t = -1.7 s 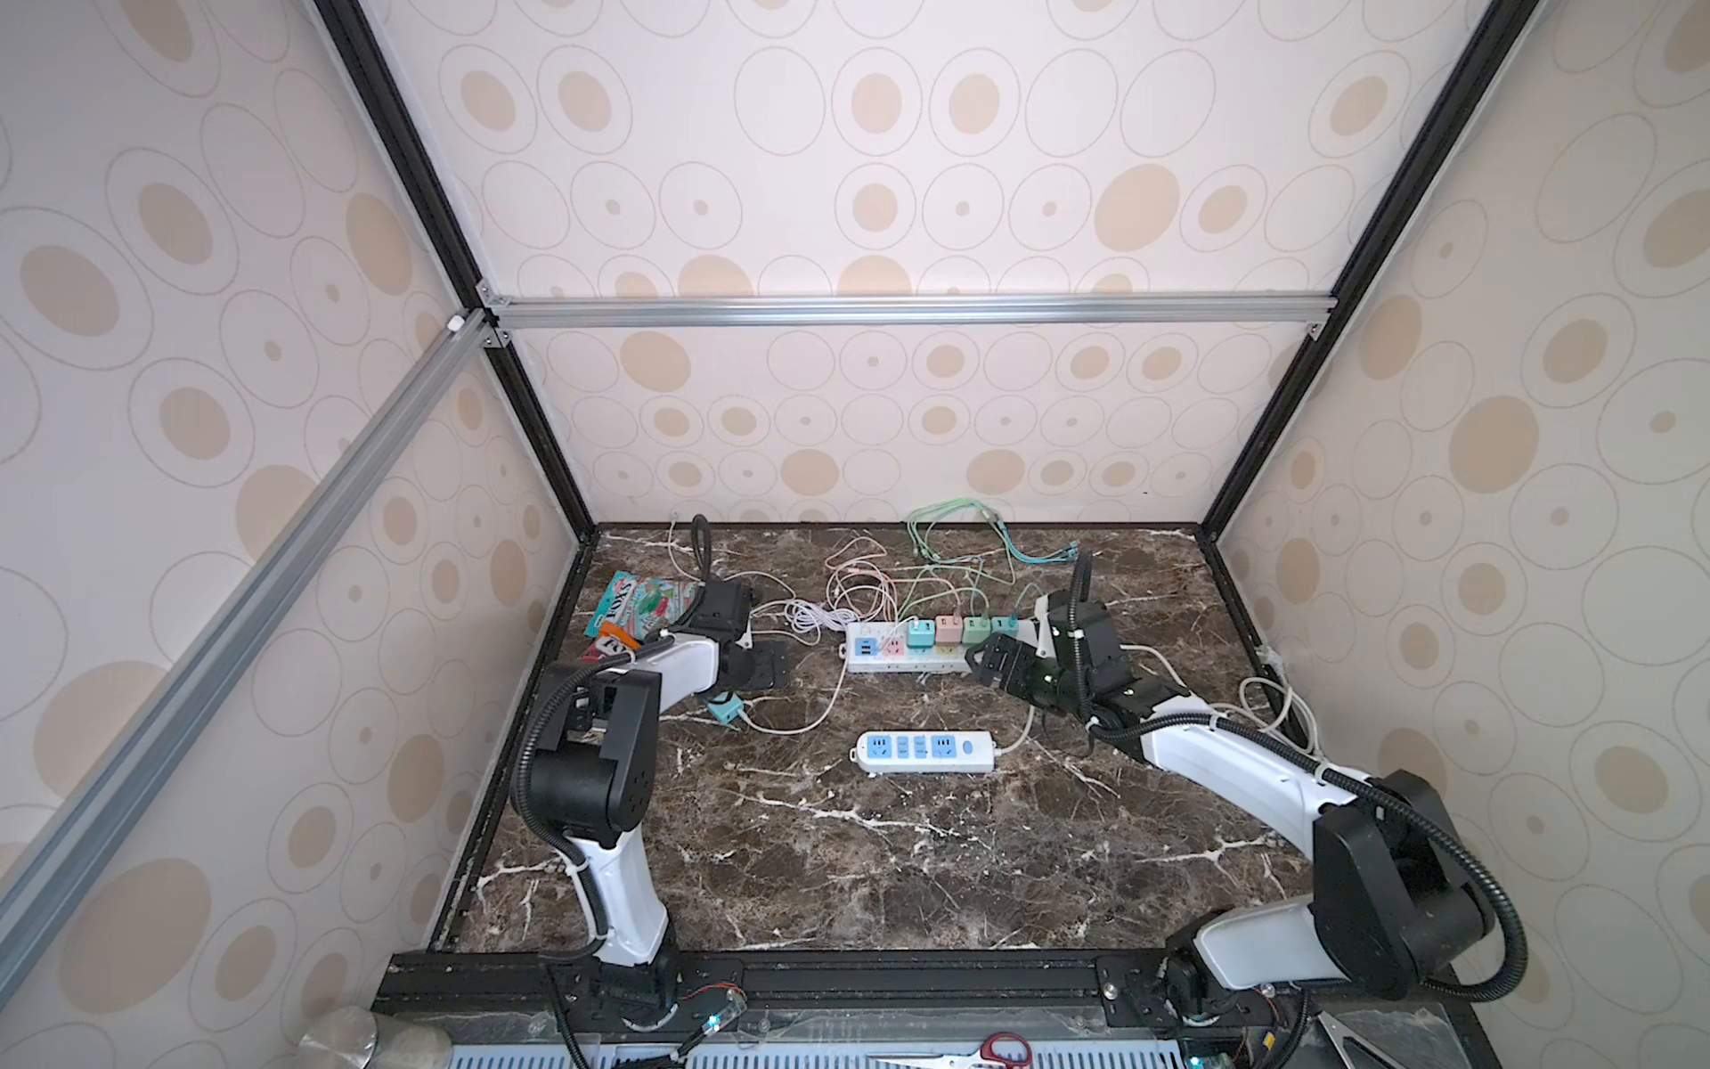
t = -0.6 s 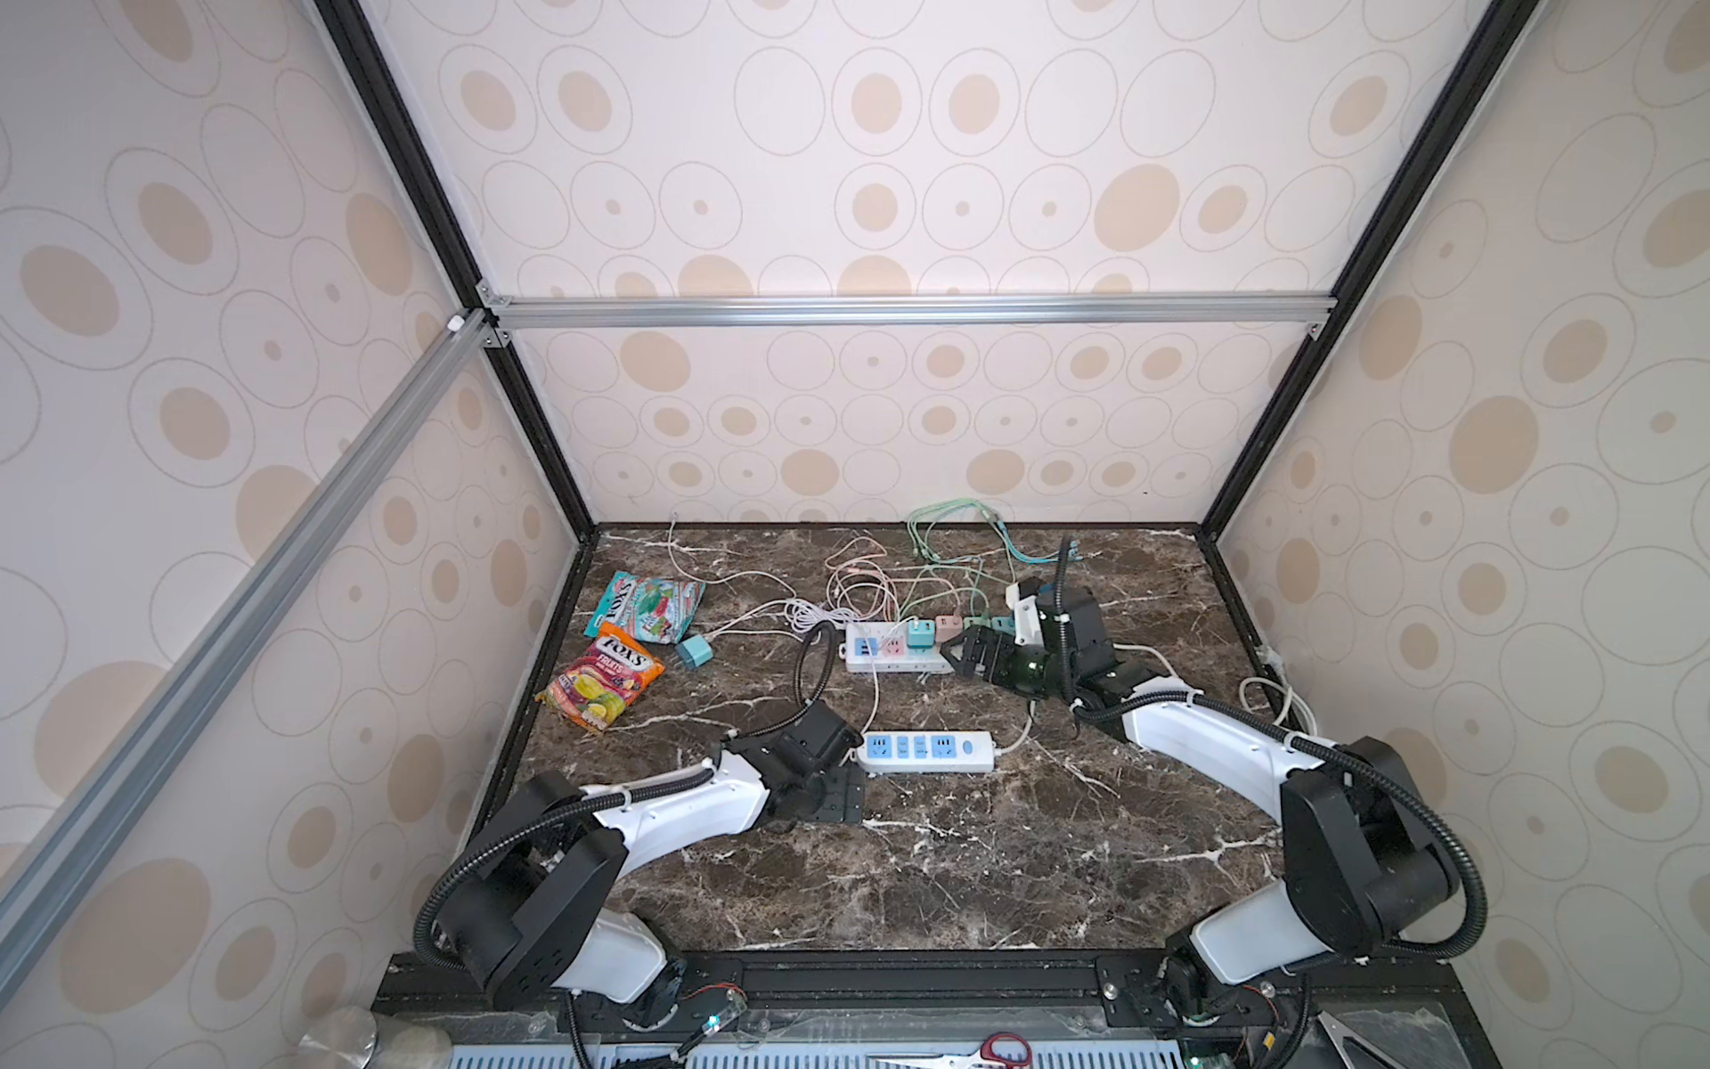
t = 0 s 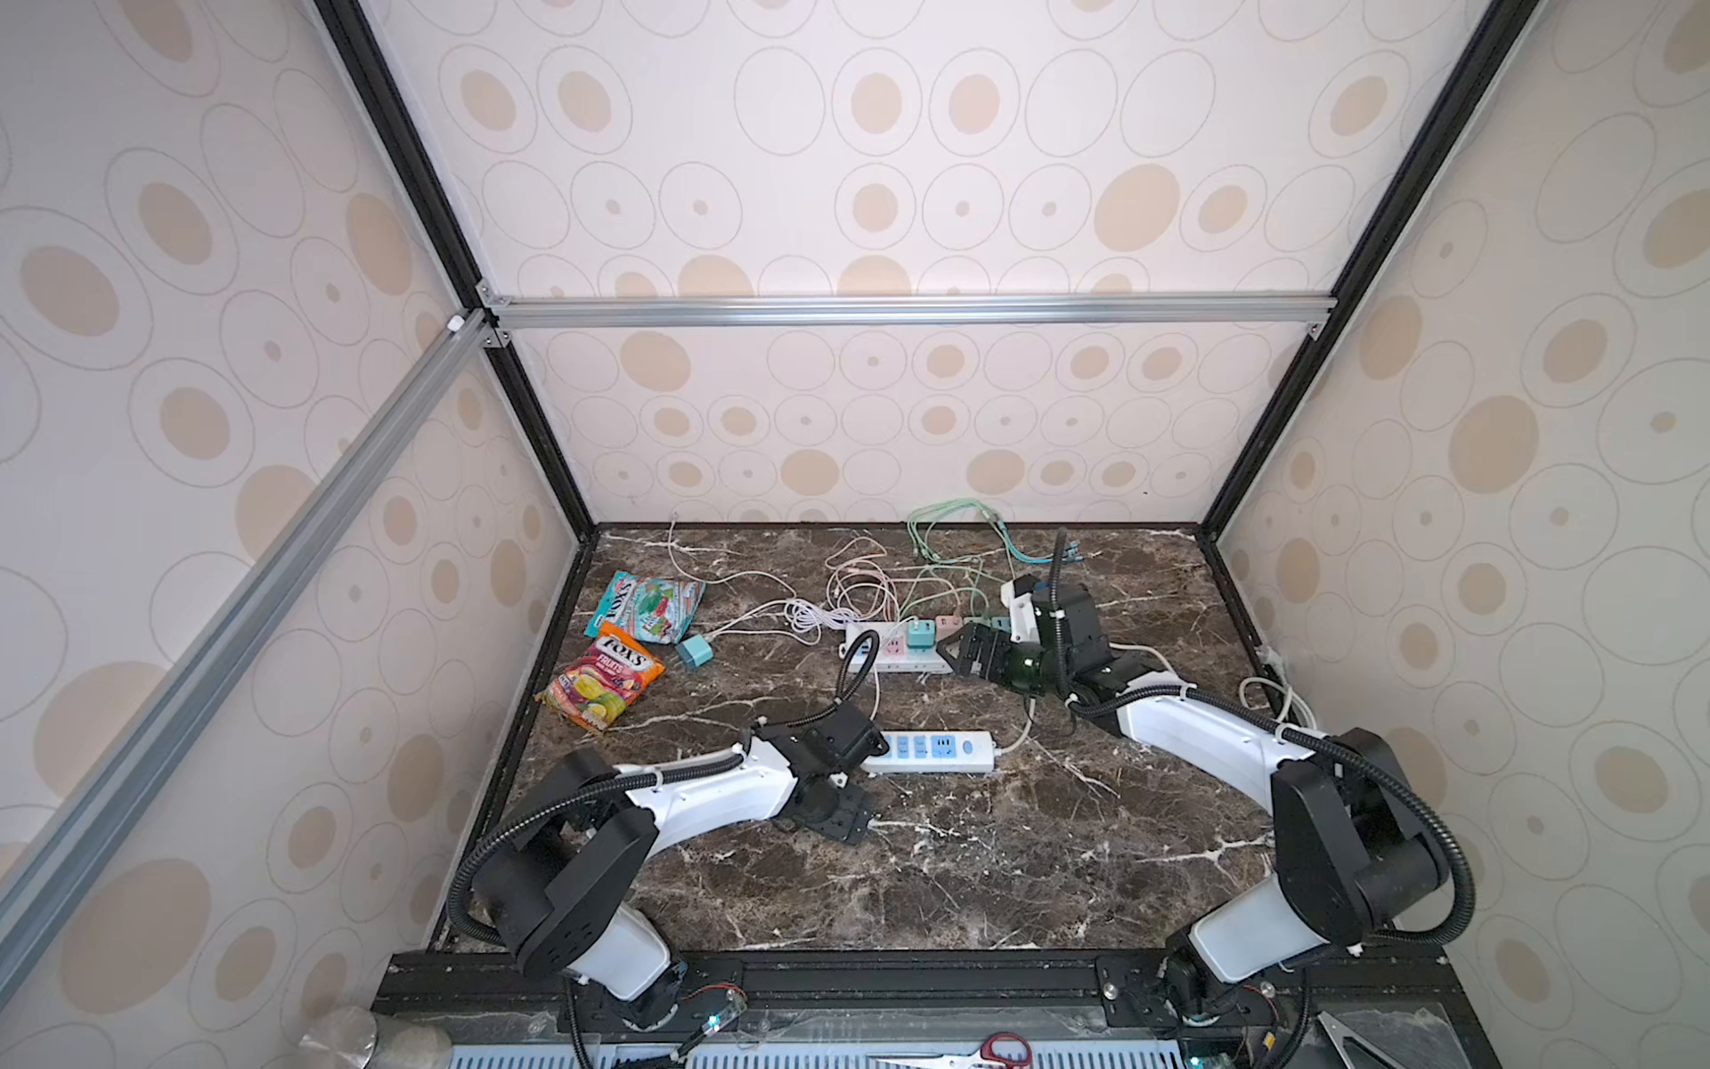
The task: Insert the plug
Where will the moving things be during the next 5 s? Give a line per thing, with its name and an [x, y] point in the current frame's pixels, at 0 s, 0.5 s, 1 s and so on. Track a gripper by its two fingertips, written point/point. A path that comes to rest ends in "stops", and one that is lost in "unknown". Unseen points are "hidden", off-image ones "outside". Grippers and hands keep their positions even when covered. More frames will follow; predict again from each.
teal charger plug: hidden hidden hidden hidden hidden [884, 700] [891, 684] [893, 633] stops
coiled white cable: [815, 623] [815, 623] [815, 623] [815, 623] [815, 623] [823, 623] [835, 619] [853, 641] [858, 644] [855, 637] [844, 615]
robot's left gripper: [804, 806]/[858, 827] [811, 812]/[850, 828] [814, 824]/[839, 834] [824, 778]/[848, 791] [861, 695]/[883, 714] [877, 679]/[896, 703] [878, 678]/[896, 704] [763, 593]/[831, 619] [850, 605]/[900, 648] [848, 644]/[888, 679] [817, 638]/[819, 639]
robot's right gripper: [940, 645]/[984, 659] [940, 645]/[985, 659] [938, 644]/[983, 656] [927, 651]/[966, 653] [907, 695]/[935, 684] [886, 700]/[900, 689] [879, 690]/[886, 684] [894, 632]/[899, 619] [895, 638]/[899, 623] stops

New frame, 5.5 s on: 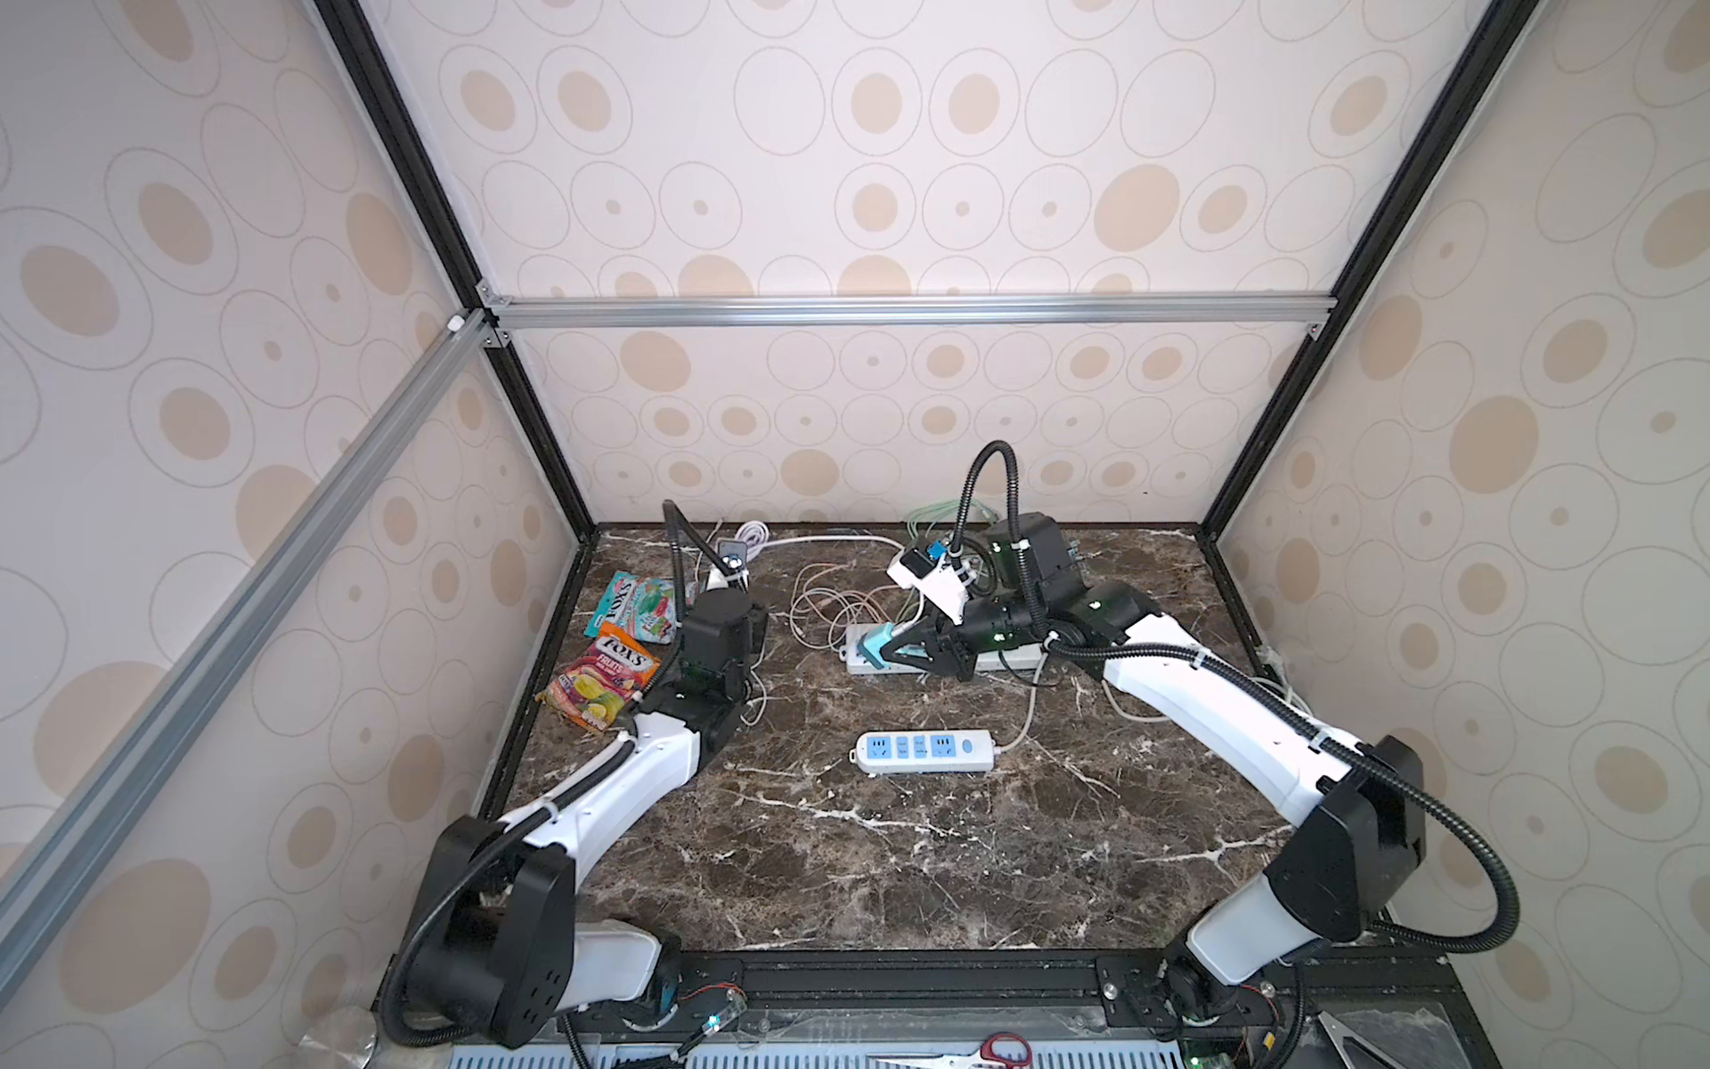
teal charger plug: [879, 647] [879, 660] [876, 703] [880, 716] stops
coiled white cable: [772, 545] [782, 502] [799, 510] [782, 562] [773, 586] [770, 592] [766, 593] [765, 597] stops
robot's left gripper: [719, 584]/[723, 584] [695, 491]/[699, 492] [757, 548]/[760, 549] [744, 602]/[748, 602] [739, 629]/[742, 629] [738, 633]/[741, 633] [732, 634]/[735, 634] [733, 639]/[736, 639] stops
robot's right gripper: [882, 649]/[887, 636] [879, 643]/[884, 630] [880, 710]/[881, 694] [881, 726]/[879, 711] stops

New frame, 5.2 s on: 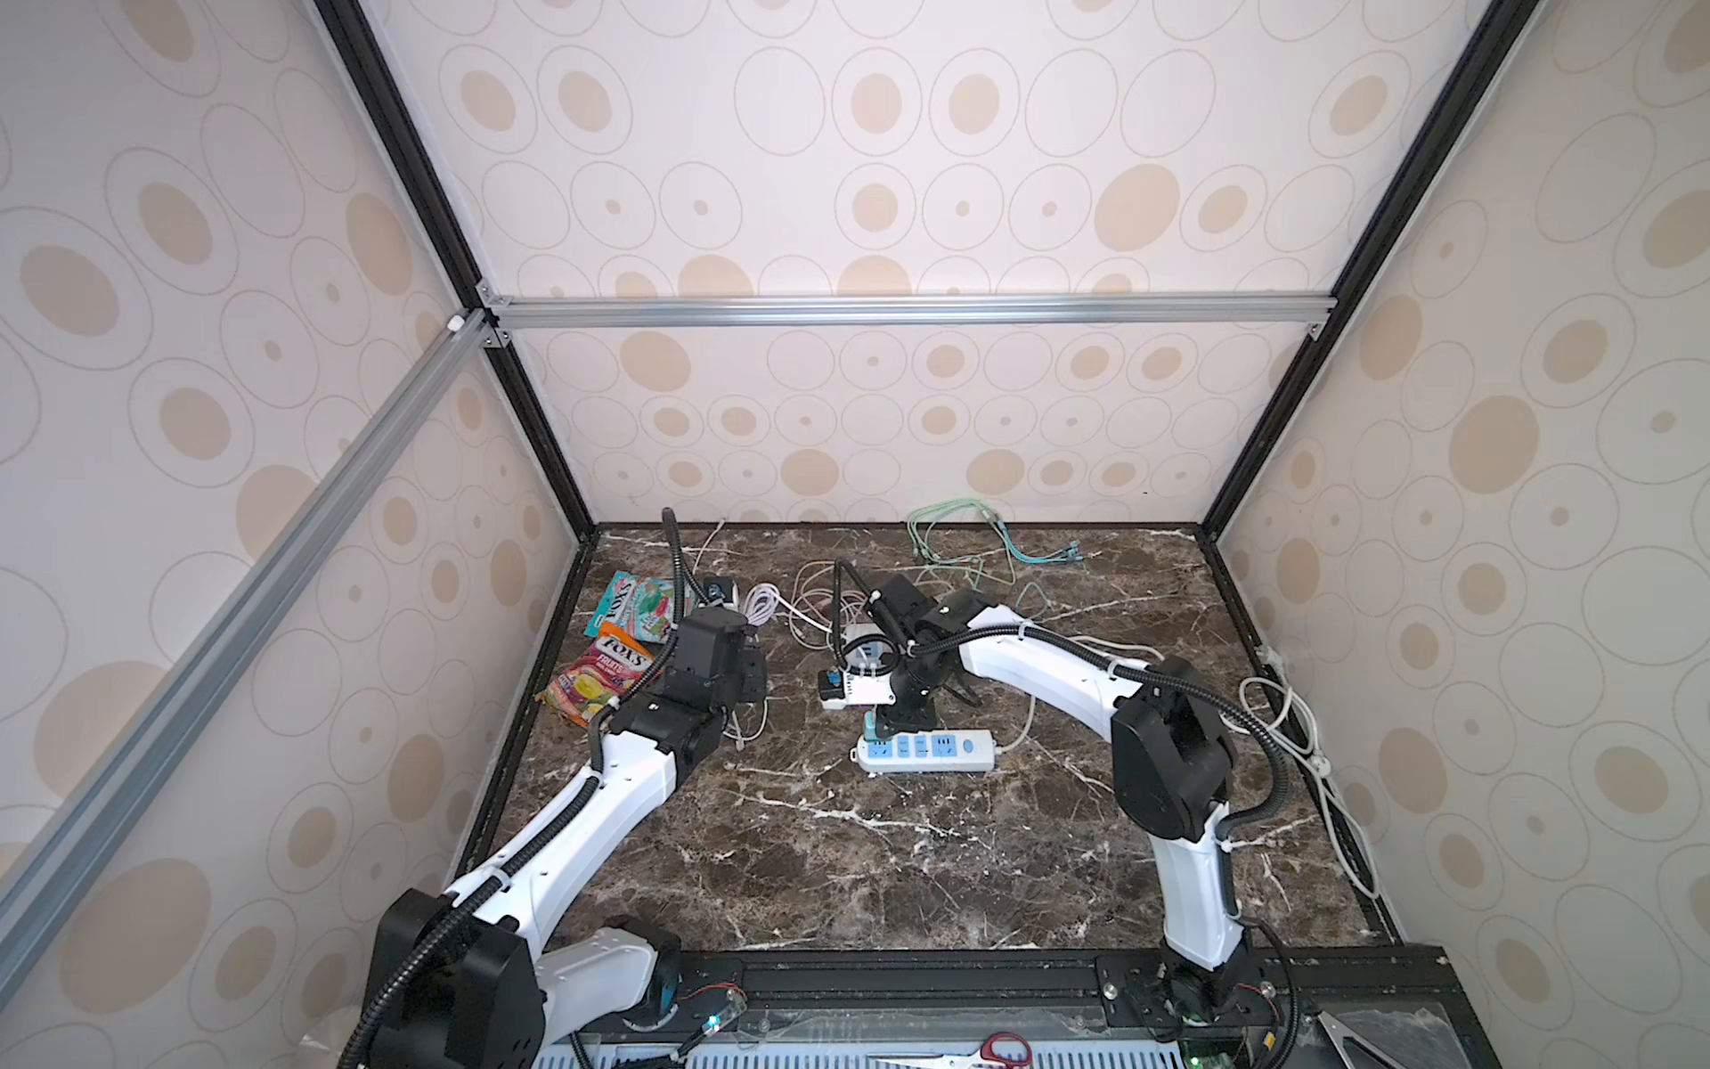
coiled white cable: [772, 607] [775, 609] [775, 609] [776, 609] [788, 606] [806, 604] [835, 615] [830, 626] [807, 657] stops
robot's left gripper: [733, 649]/[736, 649] [734, 650]/[737, 650] [734, 652]/[737, 652] [735, 652]/[738, 652] [745, 638]/[748, 639] [766, 621]/[768, 623] [782, 612]/[784, 615] [775, 559]/[807, 615] [663, 572]/[717, 601] [692, 621]/[735, 628] [697, 629]/[737, 631]
robot's right gripper: [876, 731]/[874, 716] [876, 732]/[875, 717] [881, 736]/[879, 721] [881, 740]/[880, 725] [888, 782]/[884, 719] [899, 732]/[922, 666] [916, 656]/[968, 607] [922, 649]/[977, 603] [921, 651]/[975, 606] [928, 624]/[990, 592] [929, 630]/[991, 597]

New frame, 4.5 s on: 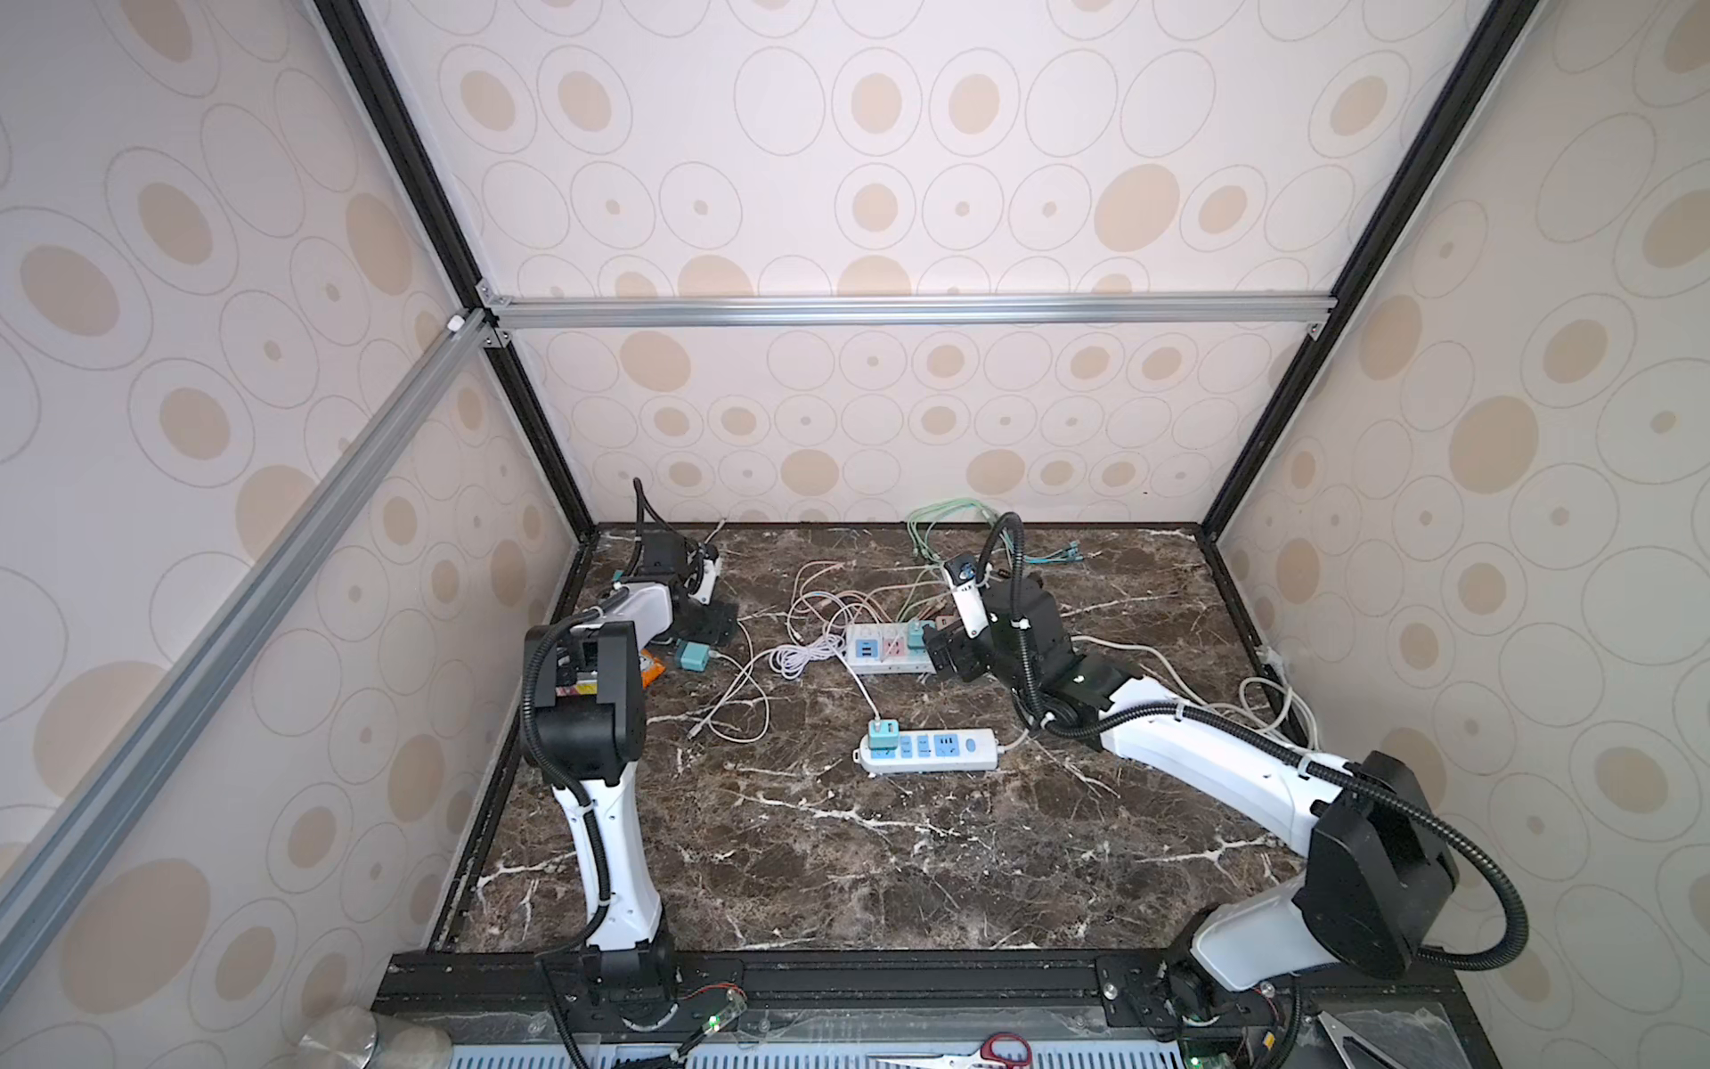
teal charger plug: [695, 657] [698, 664] [719, 701] [743, 735] hidden hidden hidden hidden [799, 681] [819, 676] [840, 669]
loose white cable: [735, 695] [740, 696] [766, 703] [796, 703] stops
robot's left gripper: [692, 622]/[735, 629] [696, 625]/[736, 627] [725, 682]/[770, 684] [720, 716]/[772, 718] [741, 736]/[788, 741] [740, 749]/[777, 754] [749, 737]/[773, 740] [738, 693]/[764, 698] [765, 655]/[791, 668] [817, 661]/[836, 685] [829, 648]/[848, 673]
robot's right gripper: [928, 624]/[990, 592] [929, 630]/[991, 597] [923, 630]/[983, 597] [916, 631]/[974, 597] [916, 632]/[974, 598] [916, 633]/[975, 599] [914, 635]/[971, 601] [900, 628]/[957, 596] [873, 619]/[912, 596] [830, 658]/[845, 649] [829, 663]/[842, 654]

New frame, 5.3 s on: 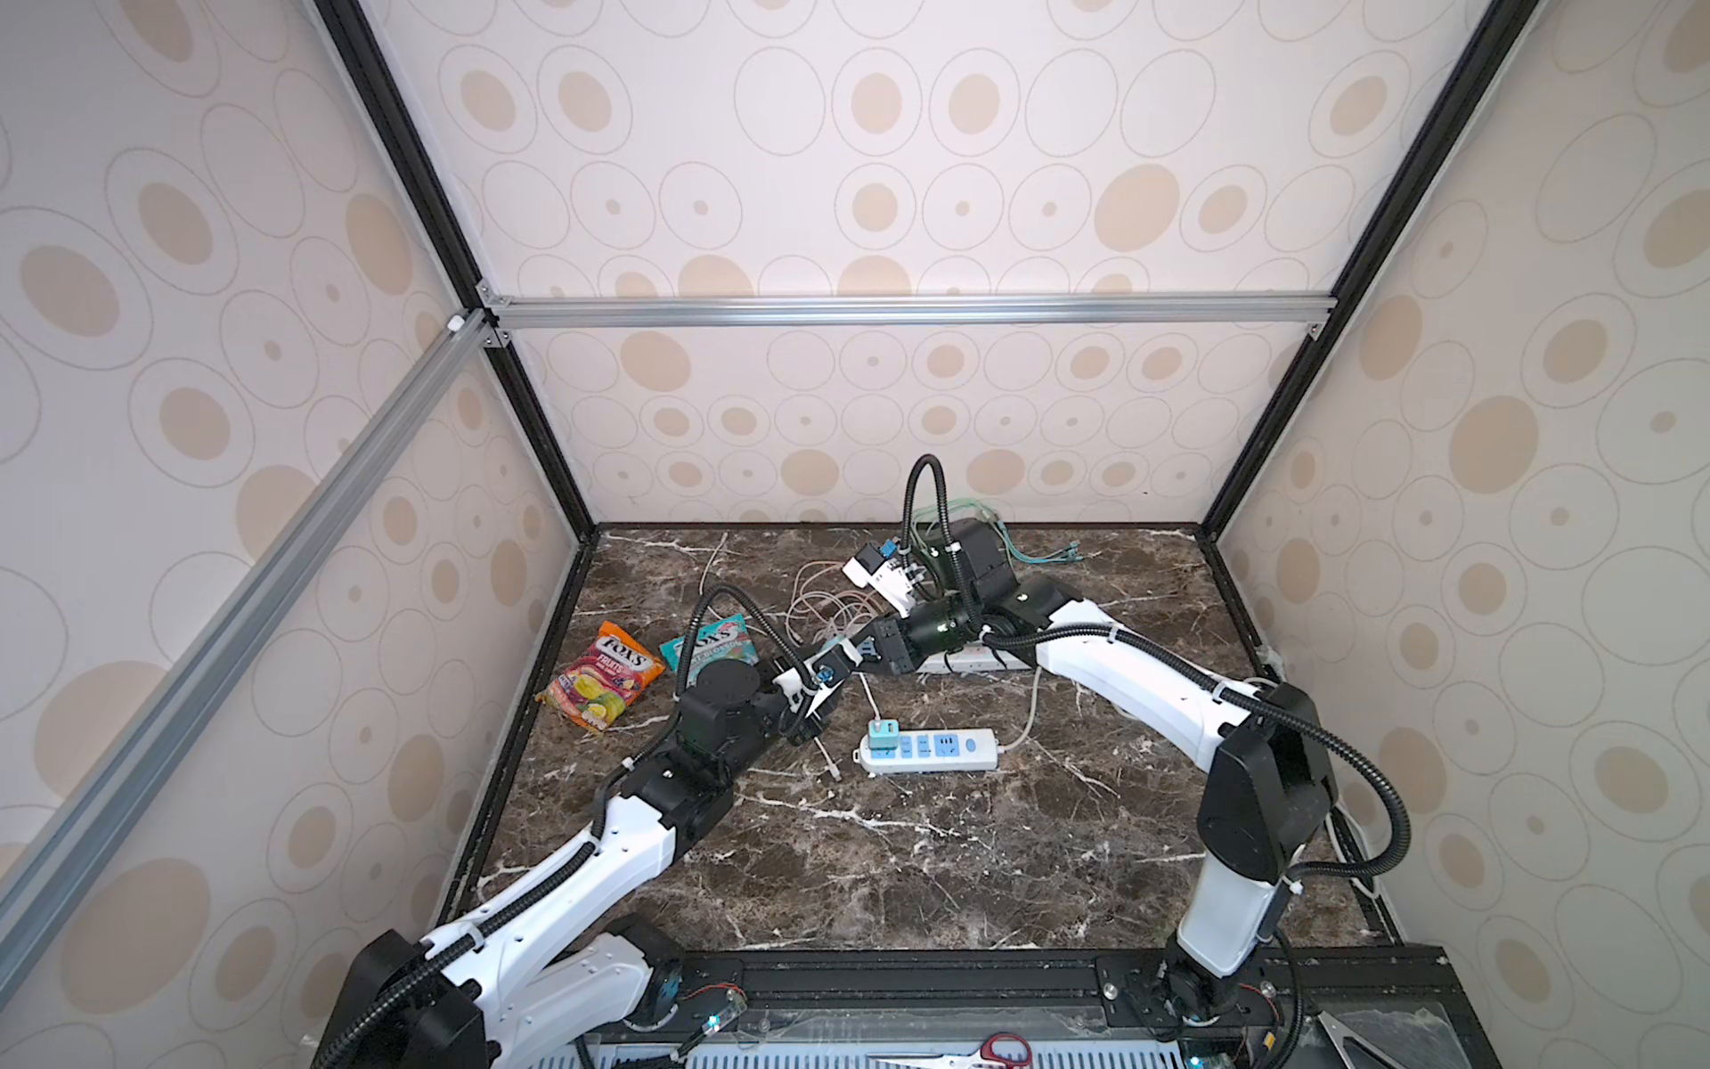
teal charger plug: [842, 665] [858, 609] [863, 593] [863, 593] [863, 593] [863, 600] [865, 603] [879, 636] [918, 652] [981, 656] [1047, 676]
loose white cable: [804, 695] [810, 679] [815, 668] [815, 668] [815, 668] [817, 670] [815, 664] [809, 576] [860, 505] [975, 477] [1189, 534]
robot's left gripper: [829, 646]/[848, 671] [792, 608]/[851, 645] [784, 630]/[829, 656] [796, 639]/[838, 669] [807, 665]/[843, 704] [838, 659]/[863, 689] [813, 650]/[814, 651] [764, 580]/[766, 580] [841, 482]/[843, 483] [998, 389]/[999, 390] [1171, 525]/[1172, 526]
robot's right gripper: [832, 660]/[837, 656] [856, 613]/[862, 606] [869, 599]/[873, 588] [869, 598]/[873, 587] [868, 597]/[873, 586] [867, 604]/[872, 593] [870, 607]/[874, 595] [876, 644]/[879, 629] [912, 668]/[914, 652] [984, 665]/[988, 650] [1047, 682]/[1057, 668]

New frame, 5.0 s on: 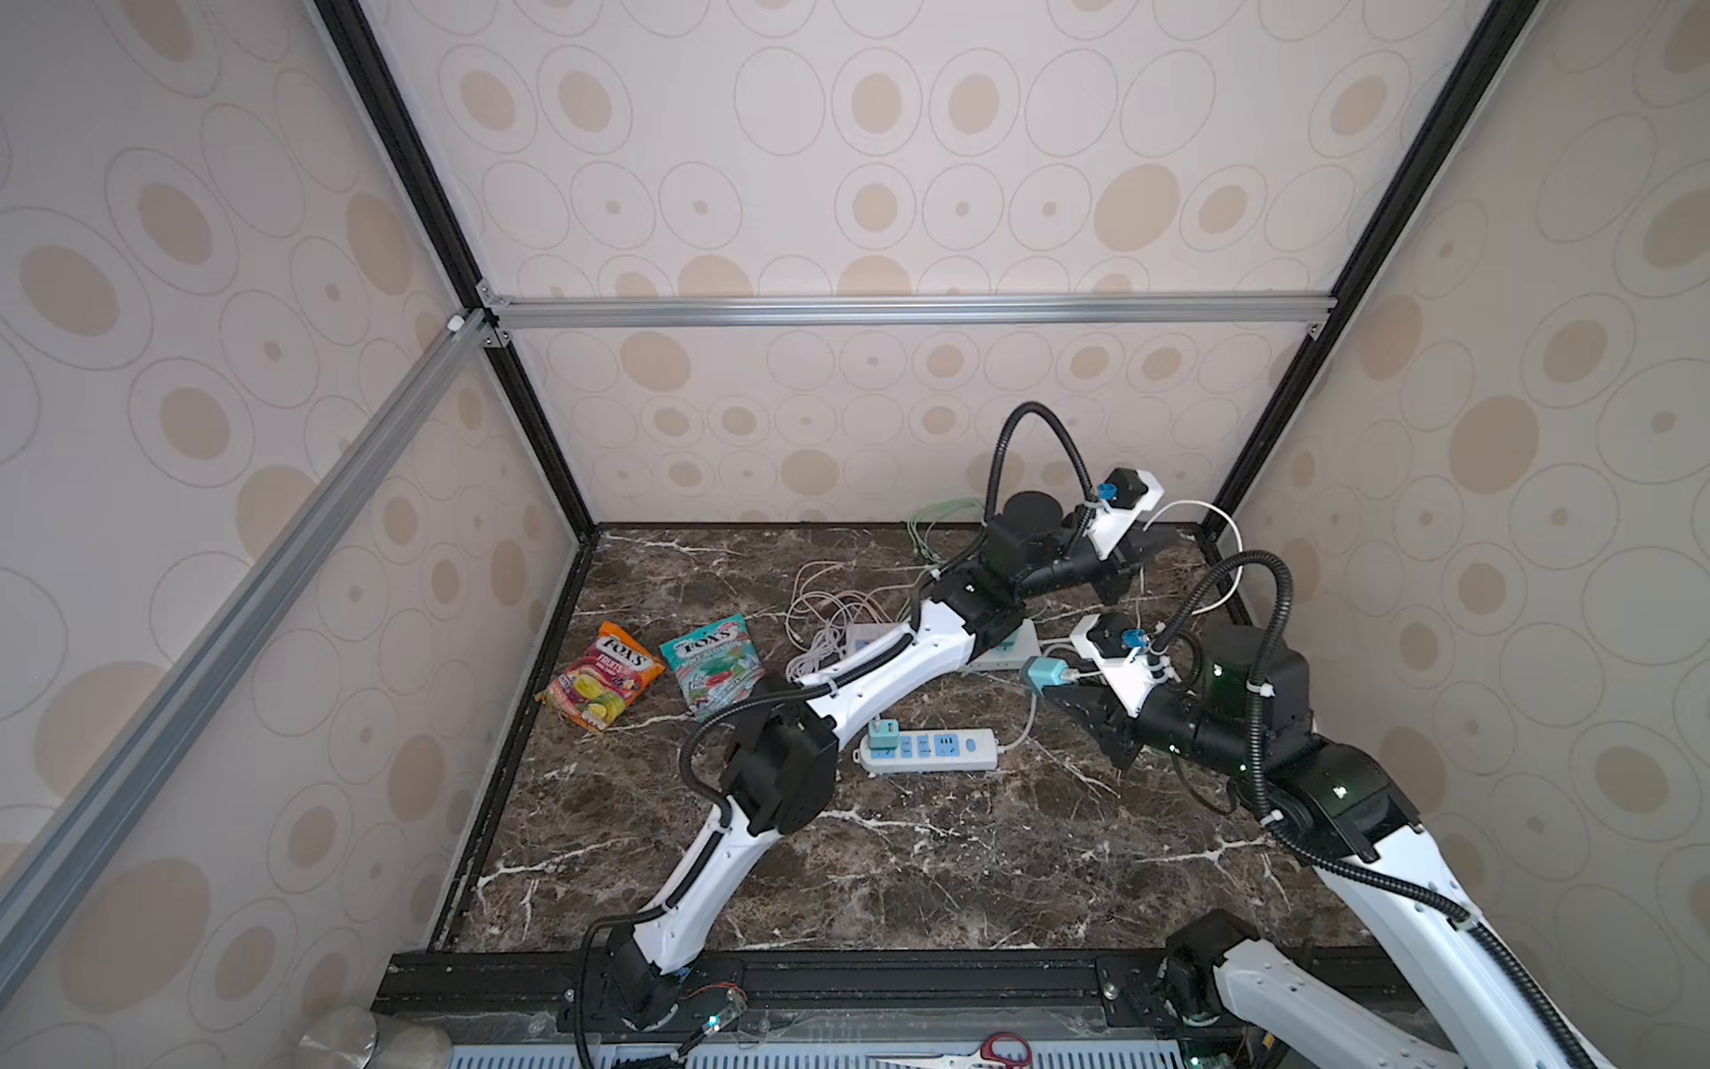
teal charger plug: [1047, 676] [1061, 706] [1071, 714] [1075, 707] [1029, 714] [993, 714] [957, 714] [945, 721] stops
loose white cable: [1189, 534] [1090, 534] [1136, 534] [1097, 636] [1057, 649] [1068, 667] [1079, 684] stops
robot's left gripper: [1171, 525]/[1172, 526] [1069, 527]/[1070, 528] [1118, 514]/[1119, 514] [1049, 617]/[1084, 665] [967, 589]/[1011, 644] [861, 597]/[923, 642] [799, 624]/[869, 645] [767, 658]/[838, 658] [773, 655]/[844, 656] [767, 655]/[838, 655] [761, 661]/[831, 661]
robot's right gripper: [1047, 682]/[1057, 668] [1056, 705]/[1070, 699] [1068, 715]/[1081, 708] [1080, 709]/[1094, 703] [1025, 718]/[1034, 709] [990, 709]/[993, 696] [962, 719]/[961, 706] stops

